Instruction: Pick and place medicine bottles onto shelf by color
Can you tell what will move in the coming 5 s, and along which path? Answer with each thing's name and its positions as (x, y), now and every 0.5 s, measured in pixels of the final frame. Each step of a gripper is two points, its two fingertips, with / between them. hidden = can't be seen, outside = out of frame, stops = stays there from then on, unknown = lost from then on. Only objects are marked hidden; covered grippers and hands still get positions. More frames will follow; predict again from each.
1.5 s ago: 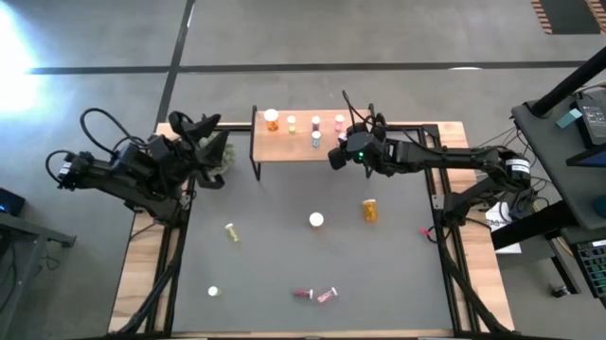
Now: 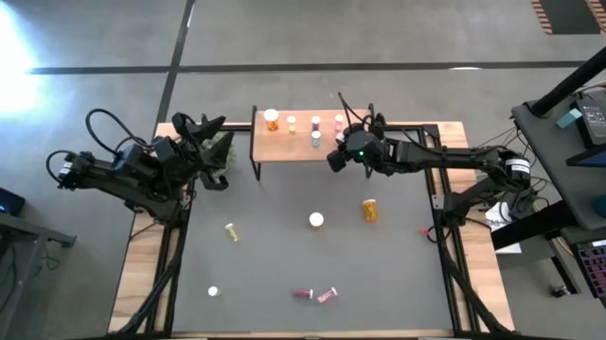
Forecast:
robot's left gripper: (225, 117)/(232, 130) (225, 117)/(233, 129) (227, 118)/(235, 130) (227, 118)/(235, 130) (225, 116)/(233, 129) (226, 117)/(234, 129) (235, 121)/(242, 133) (238, 123)/(245, 135) (232, 120)/(240, 132) (225, 117)/(232, 130) (221, 115)/(229, 128)
robot's right gripper: (337, 139)/(343, 135) (338, 138)/(343, 135) (338, 137)/(344, 134) (336, 139)/(342, 135) (336, 134)/(342, 130) (354, 160)/(359, 156) (360, 201)/(365, 197) (352, 177)/(358, 173) (350, 153)/(356, 149) (344, 141)/(350, 138) (343, 137)/(349, 133)

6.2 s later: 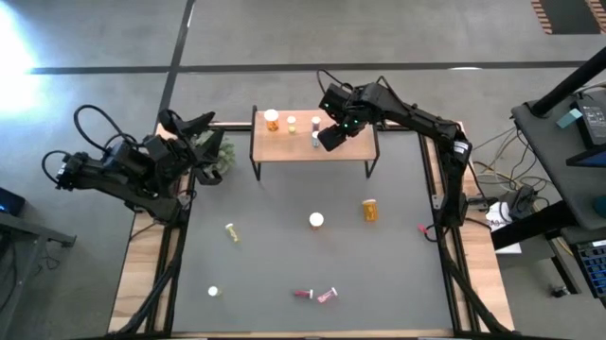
small yellow pill bottle: (232, 232) (232, 232) (232, 232) (232, 232) (232, 232) hidden hidden hidden hidden hidden (267, 195)
robot's left gripper: (215, 113)/(224, 126) (215, 113)/(224, 126) (233, 124)/(241, 137) (283, 153)/(288, 163) (259, 221)/(267, 225) (224, 237)/(234, 239) (226, 239)/(236, 238) (223, 232)/(233, 229) (223, 227)/(232, 225) (231, 228)/(235, 227) (258, 207)/(263, 208)
robot's right gripper: (338, 137)/(345, 132) (337, 130)/(347, 123) (345, 131)/(355, 123) (366, 151)/(375, 140) (393, 164)/(401, 153) (393, 171)/(401, 160) (385, 170)/(392, 158) (382, 170)/(389, 158) stops

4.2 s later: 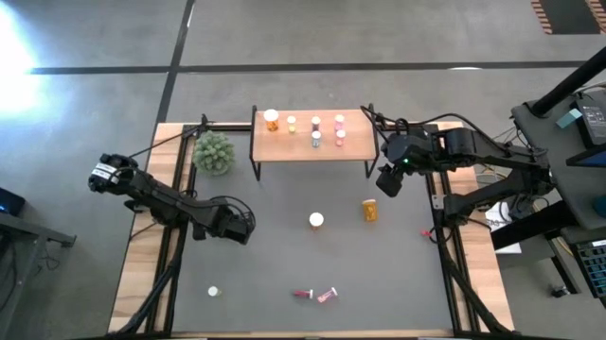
small yellow pill bottle: hidden hidden (267, 195) (282, 167) (287, 147) (299, 139) (294, 139) stops
robot's left gripper: (227, 228)/(234, 227) (240, 223)/(244, 223) (268, 190)/(273, 192) (284, 159)/(289, 162) (286, 136)/(291, 139) (301, 133)/(306, 136) (296, 132)/(300, 134) (289, 133)/(293, 135) stops

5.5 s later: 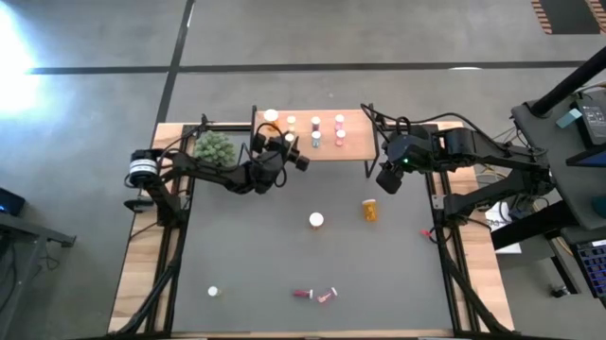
robot's left gripper: (289, 132)/(297, 136) (289, 127)/(297, 131) (286, 133)/(294, 138) (286, 155)/(291, 159) (290, 155)/(292, 157) (288, 150)/(290, 152) (286, 147)/(289, 148) (286, 146)/(289, 147) (285, 144)/(288, 145) (284, 140)/(287, 141) (283, 138)/(286, 140)

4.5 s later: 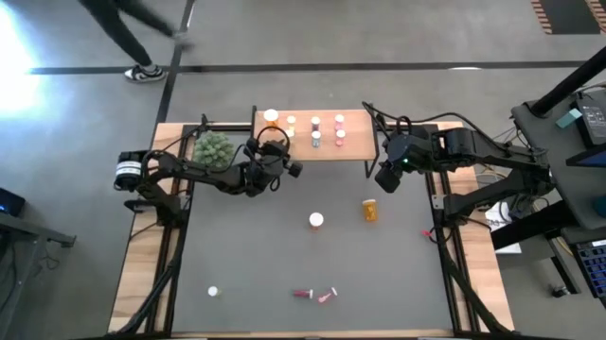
robot's left gripper: (284, 140)/(287, 141) (283, 138)/(286, 140) (284, 139)/(287, 140) (302, 166)/(306, 171) (305, 179)/(312, 190) (313, 200)/(318, 212) (316, 207)/(321, 219) stops
robot's right gripper: (380, 164)/(388, 153) (380, 163)/(388, 153) (381, 164)/(388, 152) (391, 168)/(398, 156) (396, 172)/(403, 161) (386, 180)/(392, 169) (382, 185)/(388, 176) (376, 187)/(382, 179) (377, 189)/(383, 183) (375, 184)/(381, 178) (374, 174)/(380, 169)

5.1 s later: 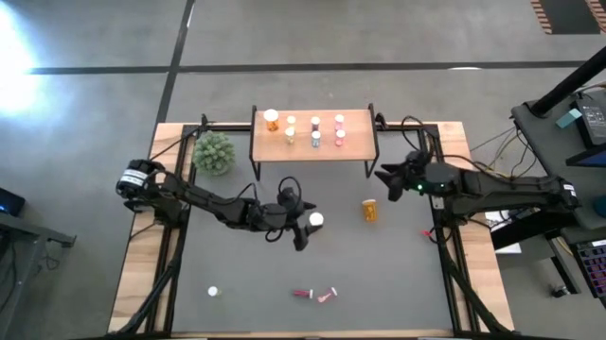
large amber bottle with white cap: (316, 222) (316, 222) (316, 222) (316, 222) (316, 222) (318, 219) (310, 203) (285, 168) (273, 150) (270, 143) (272, 140)
robot's left gripper: (316, 208)/(322, 226) (314, 214)/(319, 232) (315, 211)/(320, 228) (314, 208)/(320, 225) (315, 211)/(320, 226) (316, 214)/(320, 225) (319, 199)/(323, 211) (279, 155)/(286, 164) (272, 144)/(281, 150) (265, 137)/(275, 142) (268, 134)/(278, 140)
robot's right gripper: (375, 172)/(380, 166) (376, 166)/(382, 160) (375, 176)/(381, 170) (376, 185)/(382, 179) stops

